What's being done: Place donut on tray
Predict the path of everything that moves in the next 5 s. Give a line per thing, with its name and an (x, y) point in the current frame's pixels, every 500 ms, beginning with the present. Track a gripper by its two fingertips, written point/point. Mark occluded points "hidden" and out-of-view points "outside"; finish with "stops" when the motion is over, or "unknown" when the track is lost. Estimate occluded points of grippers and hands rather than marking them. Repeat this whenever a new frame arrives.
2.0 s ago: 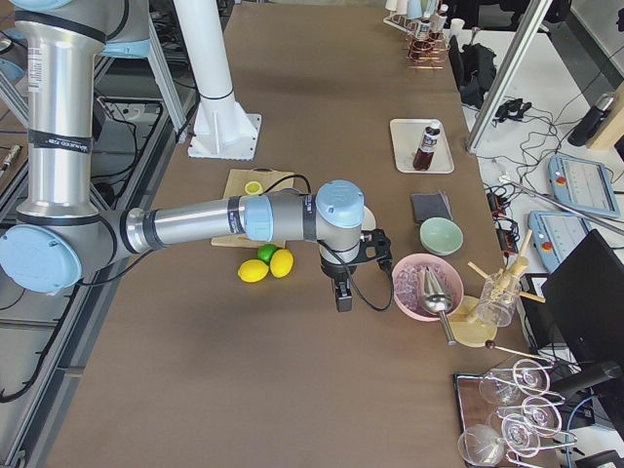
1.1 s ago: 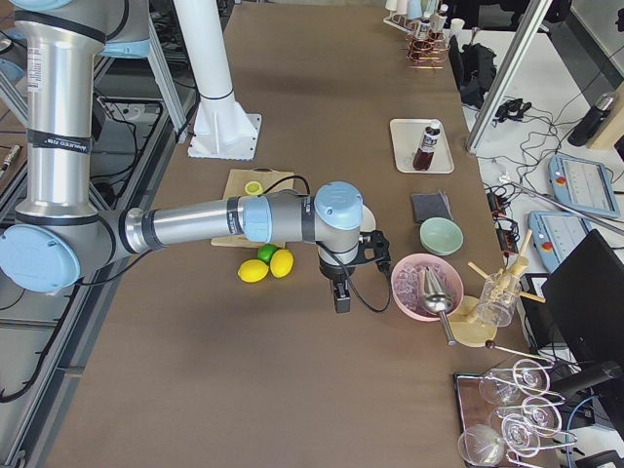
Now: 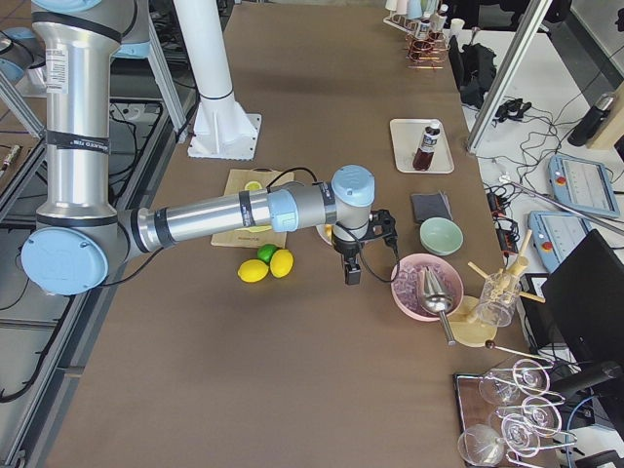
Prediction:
white plate: (346, 225) (346, 225) (346, 225) (346, 225) (346, 225) (347, 224) (348, 223) (350, 194) (353, 140) (348, 114) (339, 104)
yellow donut: (339, 231) (339, 231) (339, 231) (339, 231) (339, 231) (340, 230) (342, 230) hidden hidden hidden (334, 109)
robot's left gripper: outside outside outside outside outside outside outside outside outside (340, 13)/(338, 16) (333, 49)/(336, 50)
robot's right gripper: (341, 254)/(349, 284) (349, 236)/(352, 262) (348, 240)/(350, 262) (348, 242)/(349, 260) (348, 245)/(348, 257) (348, 246)/(348, 257) (348, 248)/(348, 249) (357, 208)/(357, 209) (358, 153)/(358, 154) (346, 125)/(346, 126) (338, 120)/(338, 121)

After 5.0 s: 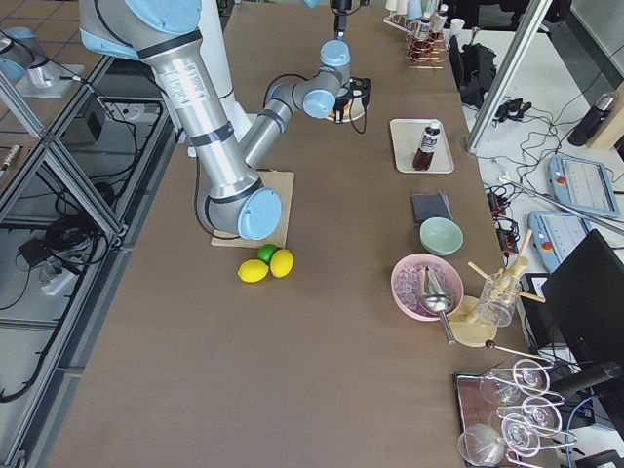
white plate: (339, 104) (336, 102) (333, 99) (330, 97) (329, 97) (332, 98) (347, 98) (381, 98) (395, 108) (409, 119) (422, 129)
yellow donut: (334, 109) (331, 107) (327, 104) (324, 102) (323, 102) (326, 102) (341, 103) (377, 104) (392, 114) (406, 125) (420, 135)
robot's left gripper: (333, 48)/(336, 49) (326, 72)/(329, 74) (321, 82)/(323, 84) (321, 84)/(322, 85) (321, 85)/(321, 85) (321, 85)/(321, 85) (336, 86)/(336, 86) (372, 89)/(372, 89) (397, 98)/(398, 98) (404, 116)/(405, 116) (396, 127)/(397, 127)
robot's right gripper: (338, 120)/(338, 121) (330, 118)/(330, 119) (327, 115)/(327, 116) (326, 113)/(326, 114) (325, 110)/(324, 113) (325, 99)/(321, 117) (333, 103)/(329, 124) (337, 129)/(339, 148) (338, 163)/(345, 184) (337, 180)/(345, 202) (337, 184)/(345, 206)

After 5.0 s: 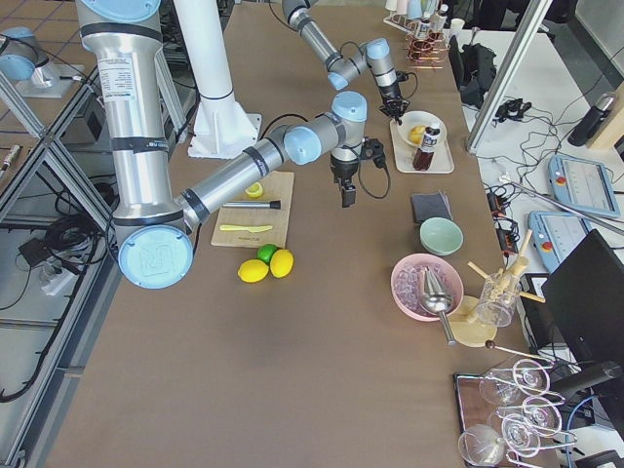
robot's left gripper: (396, 127)/(397, 127) (395, 129)/(396, 128) (397, 128)/(397, 128) (389, 120)/(397, 121) (369, 77)/(380, 82) (358, 19)/(360, 30) outside outside stops
robot's right gripper: (337, 184)/(345, 206) (336, 185)/(344, 208) (336, 186)/(344, 208) (337, 189)/(345, 211) (346, 204)/(357, 228) (353, 229)/(366, 255) (351, 243)/(363, 271) (340, 261)/(349, 291) (337, 267)/(345, 298) stops

